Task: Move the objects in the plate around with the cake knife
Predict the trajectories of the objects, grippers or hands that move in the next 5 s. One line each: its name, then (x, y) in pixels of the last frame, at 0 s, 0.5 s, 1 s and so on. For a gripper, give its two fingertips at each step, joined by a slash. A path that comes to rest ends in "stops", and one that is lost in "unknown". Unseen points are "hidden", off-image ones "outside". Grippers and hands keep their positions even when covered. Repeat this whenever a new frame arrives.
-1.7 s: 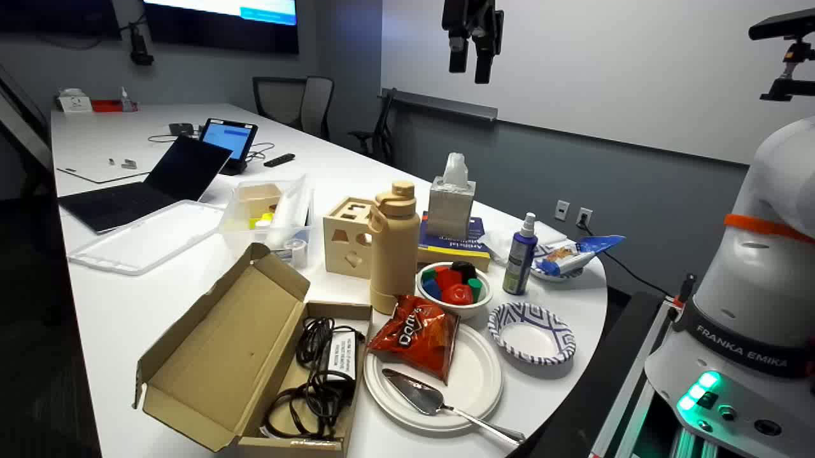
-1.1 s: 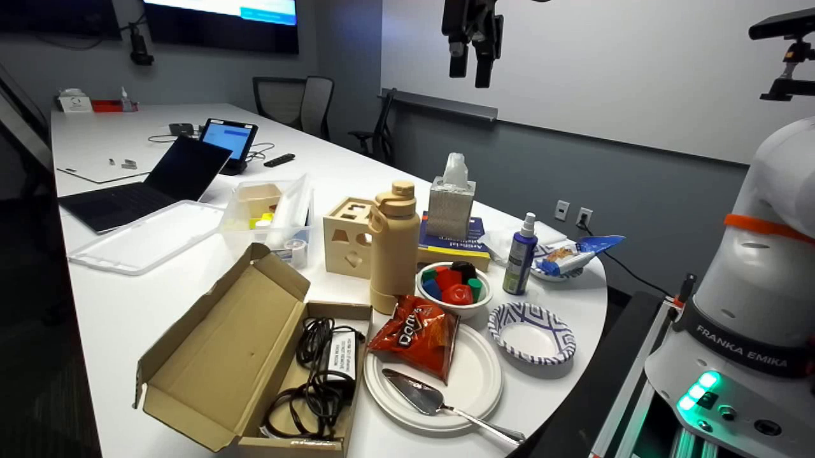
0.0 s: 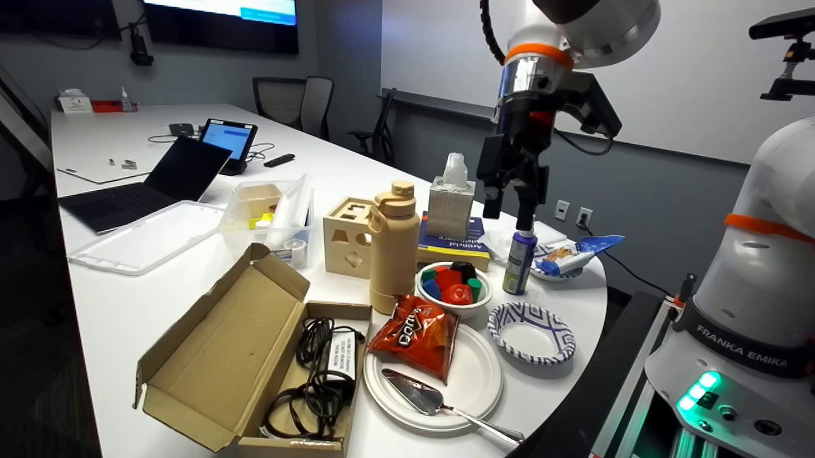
gripper: (523, 231)/(493, 221) (508, 248)/(478, 237) (508, 252)/(477, 240) (506, 268)/(475, 259) (493, 301)/(459, 292) (497, 342)/(461, 337) (510, 383)/(472, 380) (513, 423)/(474, 422) (511, 449)/(475, 449) outside outside

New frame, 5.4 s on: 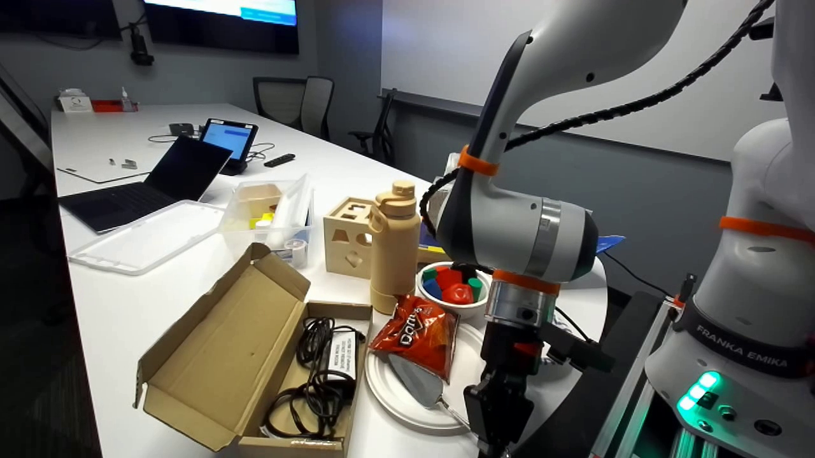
silver cake knife: (443, 402) (441, 406) (435, 390) (442, 362) (485, 288) (535, 232) (555, 223) (537, 249) (518, 275) (505, 284) (496, 287)
gripper: outside outside outside (496, 429)/(495, 431) (528, 336)/(526, 337) (616, 248)/(614, 249) (626, 244)/(625, 245) (599, 272)/(598, 273) (579, 302)/(578, 303) (566, 312)/(565, 313) (557, 320)/(556, 320)

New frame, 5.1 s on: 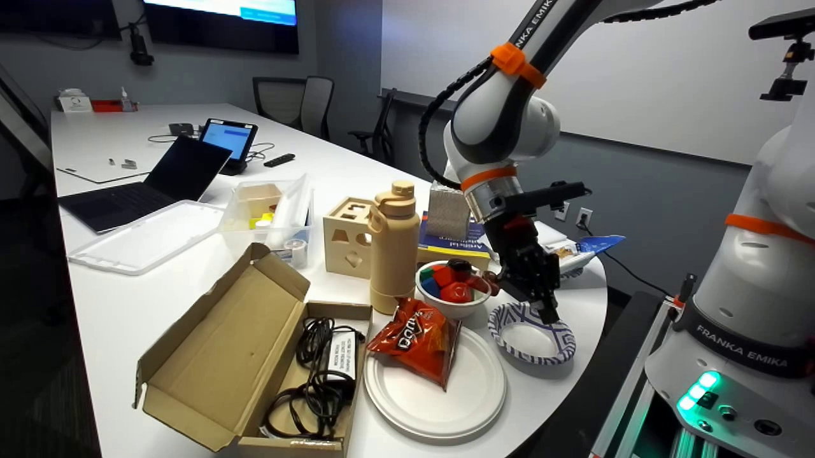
silver cake knife: (494, 288) (483, 270) (492, 261) (505, 272) (515, 284) (503, 290) (489, 287) (494, 283) (501, 278) (504, 279) (502, 285)
gripper: (554, 321)/(552, 321) (533, 307)/(531, 308) (539, 293)/(538, 294) (567, 304)/(566, 305) (579, 319)/(578, 321) (562, 325)/(561, 326) (538, 327)/(537, 327) (535, 309)/(534, 310) (564, 299)/(563, 301) (567, 306)/(566, 307) (568, 314)/(567, 315)

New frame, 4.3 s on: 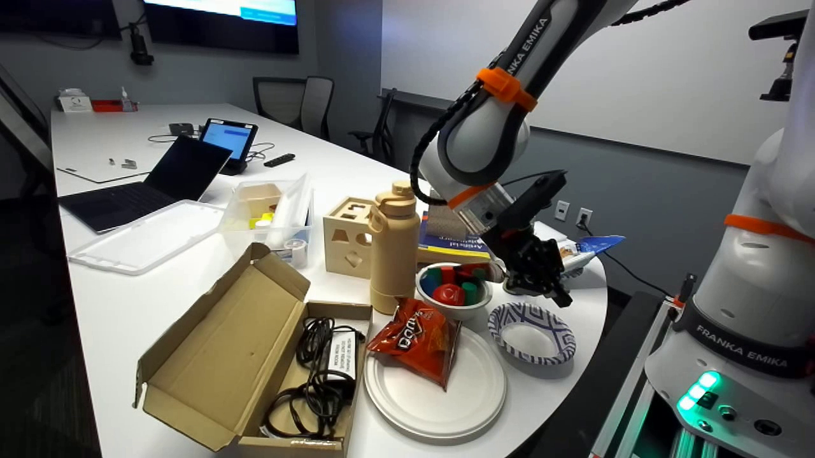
silver cake knife: (504, 276) (503, 282) (501, 288) (486, 291) (482, 284) (489, 283) (494, 287) (485, 286) (488, 262) (515, 278) (511, 305)
red block: (447, 275) (448, 278) (449, 280) (459, 279) (462, 276) (463, 276) (463, 277) (463, 277) (460, 279) (459, 280) hidden
gripper: (567, 302)/(566, 303) (568, 310)/(567, 311) (566, 319)/(565, 321) (544, 330)/(543, 331) (525, 315)/(524, 316) (543, 311)/(542, 312) (550, 320)/(549, 322) (536, 324)/(535, 325) (528, 306)/(527, 307) (599, 332)/(597, 333) (628, 371)/(628, 372)

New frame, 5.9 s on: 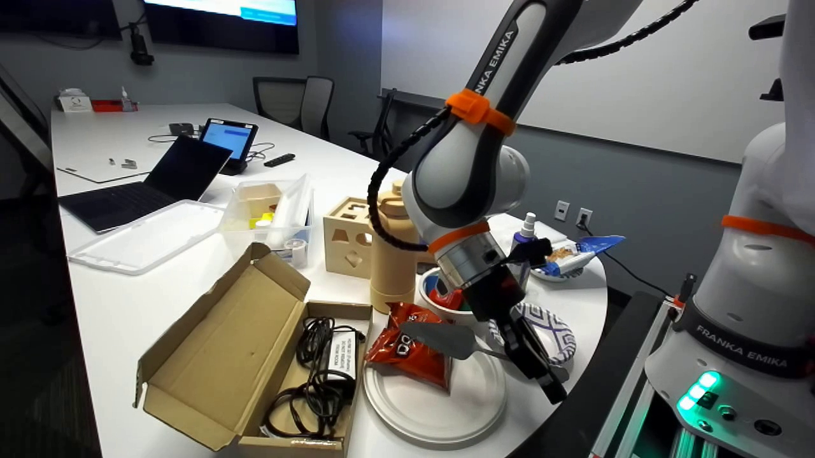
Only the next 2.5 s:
silver cake knife: (474, 347) (458, 344) (449, 357) (449, 392) (450, 400) (450, 401)
gripper: (561, 396)/(561, 397) (529, 396)/(529, 397) (514, 398)/(514, 399) (509, 387)/(505, 403) (499, 364)/(484, 388) (496, 339)/(474, 358)

